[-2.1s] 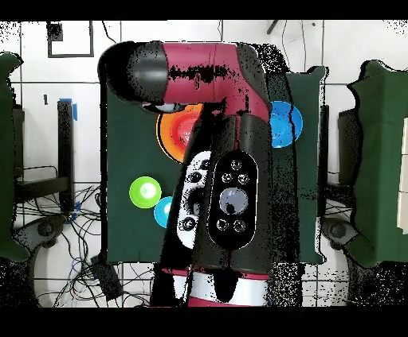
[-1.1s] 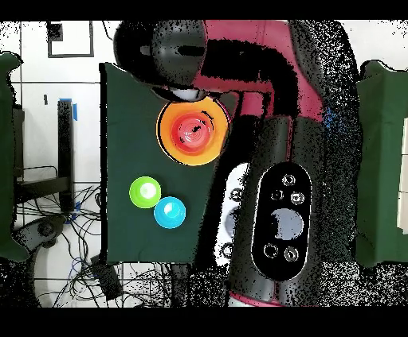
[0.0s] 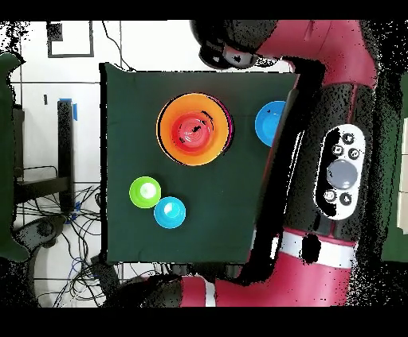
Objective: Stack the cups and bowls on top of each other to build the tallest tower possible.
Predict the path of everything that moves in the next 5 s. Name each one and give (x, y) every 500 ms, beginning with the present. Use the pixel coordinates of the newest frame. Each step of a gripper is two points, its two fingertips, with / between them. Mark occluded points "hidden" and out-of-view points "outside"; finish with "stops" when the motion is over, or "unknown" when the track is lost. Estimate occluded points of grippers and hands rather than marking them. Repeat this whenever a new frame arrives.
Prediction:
robot gripper: (240, 71)/(254, 60) (242, 76)/(255, 64) (243, 81)/(256, 70) (249, 82)/(262, 71) (252, 84)/(264, 74) (250, 91)/(262, 81) (254, 99)/(265, 89) (258, 99)/(270, 89) (257, 103)/(268, 92) stops

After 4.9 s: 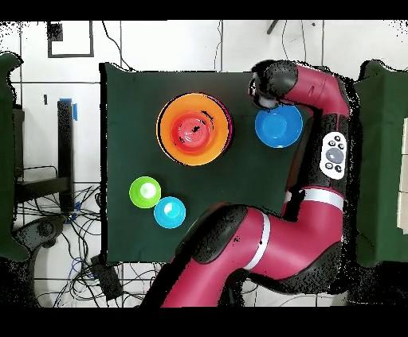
robot gripper: (256, 106)/(268, 95) (260, 104)/(272, 93) (263, 113)/(275, 103) (266, 120)/(278, 110) (267, 123)/(279, 112) (261, 120)/(273, 110) (255, 117)/(266, 107) (256, 117)/(267, 107) (256, 119)/(267, 109) (257, 120)/(268, 111) (261, 117)/(267, 112)

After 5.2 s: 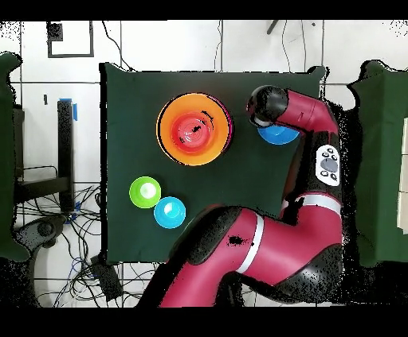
blue bowl: (281, 121) (286, 117) (289, 117) (290, 114) (292, 108) (298, 102) (295, 100) (273, 98) (247, 94) (227, 94) (214, 95)
robot gripper: (263, 115)/(266, 113) (268, 112)/(271, 110) (270, 111)/(273, 109) (271, 107)/(273, 105) (272, 102)/(275, 100) (277, 96)/(280, 94) (273, 93)/(276, 91) (252, 91)/(255, 89) (226, 87)/(229, 85) (206, 87)/(208, 85) (193, 88)/(196, 86)

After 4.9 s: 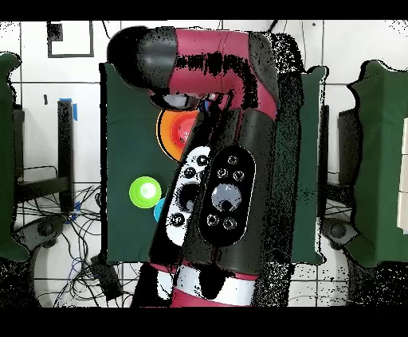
blue bowl: (215, 95) (214, 96) (210, 98) (205, 99) hidden (190, 103) (191, 108) (196, 114) (197, 119) stops
robot gripper: (194, 88)/(196, 86) (193, 89)/(195, 87) (189, 91)/(192, 89) (180, 92)/(182, 90) (172, 93)/(174, 92) (169, 95)/(172, 93) (171, 100)/(173, 98) (176, 106)/(178, 104) (177, 111)/(180, 109) stops

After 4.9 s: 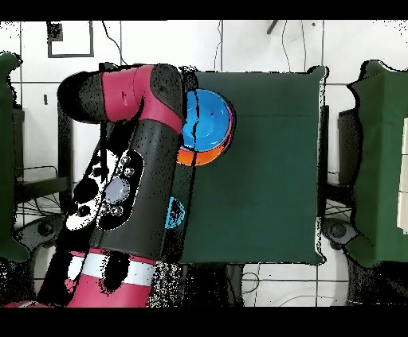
blue bowl: (199, 121) (199, 121) (199, 120) (197, 118) (196, 115) (196, 114) (198, 117) (197, 121) (193, 123) stops

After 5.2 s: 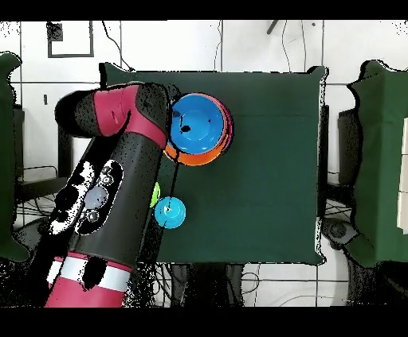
blue bowl: (193, 124) (195, 126) (195, 127) (193, 128) (190, 133) stops
robot gripper: (175, 116)/(177, 114) (177, 118)/(179, 116) (177, 119)/(179, 118) (176, 121)/(179, 119) (171, 126)/(177, 121) (168, 129)/(180, 118) (167, 128)/(179, 117) (163, 125)/(177, 114) (159, 122)/(174, 110) stops

